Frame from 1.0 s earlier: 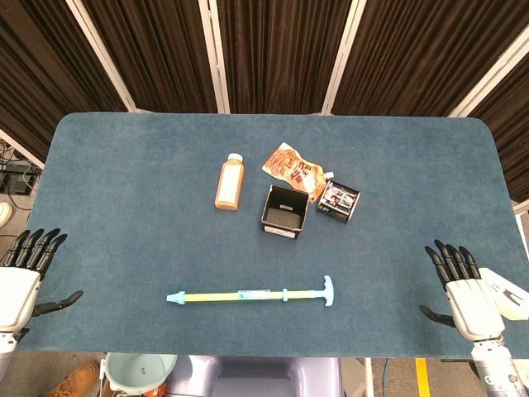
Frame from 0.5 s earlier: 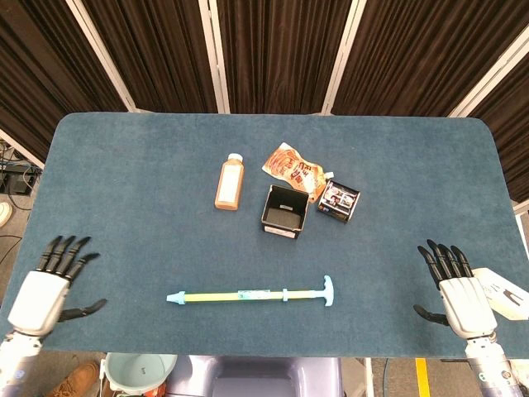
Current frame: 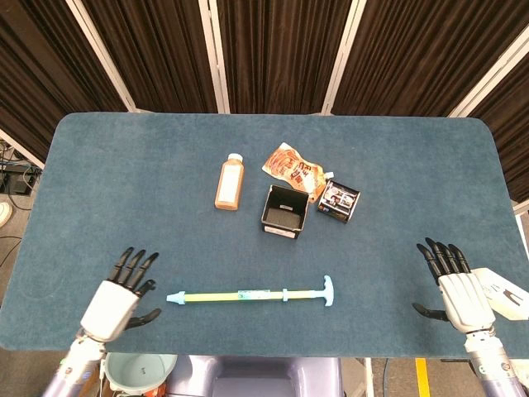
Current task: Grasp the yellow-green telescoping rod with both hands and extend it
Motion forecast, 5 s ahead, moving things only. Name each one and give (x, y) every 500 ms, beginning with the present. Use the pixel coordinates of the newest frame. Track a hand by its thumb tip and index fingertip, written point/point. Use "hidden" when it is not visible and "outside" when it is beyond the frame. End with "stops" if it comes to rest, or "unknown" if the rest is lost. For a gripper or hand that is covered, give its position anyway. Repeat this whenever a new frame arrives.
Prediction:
yellow-green telescoping rod with blue ends: (250, 294) (250, 294) (250, 294) (250, 294) (252, 281) (264, 309) (276, 327) (276, 329) (276, 332) (272, 326) (268, 318)
left robot hand: (160, 311)/(154, 285) (193, 317)/(195, 289) (198, 307)/(199, 284) (196, 304)/(196, 283) (201, 310)/(200, 288) (208, 332)/(210, 309) (217, 345)/(221, 322) (218, 345)/(221, 322) (216, 344)/(219, 321) (208, 342)/(210, 318) (194, 342)/(195, 319)
right robot hand: (412, 304)/(417, 244) (425, 299)/(432, 239) (426, 299)/(435, 238) (427, 298)/(436, 237) (399, 311)/(396, 264) (364, 328)/(357, 289) (344, 336)/(336, 302) (330, 344)/(324, 315) (330, 336)/(331, 317) (337, 326)/(341, 308) (348, 309)/(352, 291)

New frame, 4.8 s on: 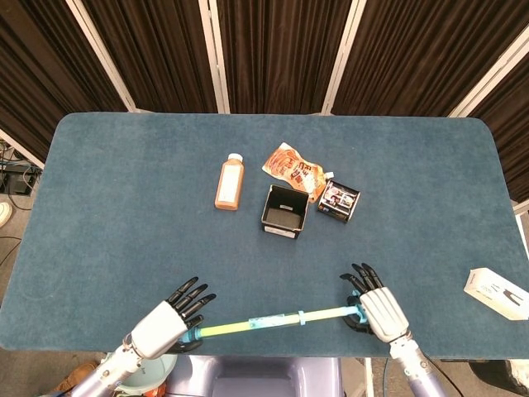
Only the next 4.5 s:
yellow-green telescoping rod with blue ends: (270, 322) (265, 313) (264, 304) (264, 296) (265, 289) (265, 287) (261, 284) (254, 279) stops
left robot hand: (202, 342)/(203, 318) (184, 343)/(183, 320) (174, 342)/(173, 319) (166, 341)/(163, 318) (162, 338)/(159, 315) (162, 330)/(159, 308) (152, 313)/(154, 287) (134, 293)/(140, 256) (118, 294)/(114, 239) (95, 304)/(79, 244)
right robot hand: (344, 318)/(347, 299) (355, 297)/(360, 279) (368, 278)/(373, 259) (377, 259)/(382, 240) (384, 246)/(389, 225) (386, 249)/(388, 218) (382, 266)/(378, 222) (376, 286)/(369, 240) (391, 308)/(387, 250) (418, 314)/(422, 255)

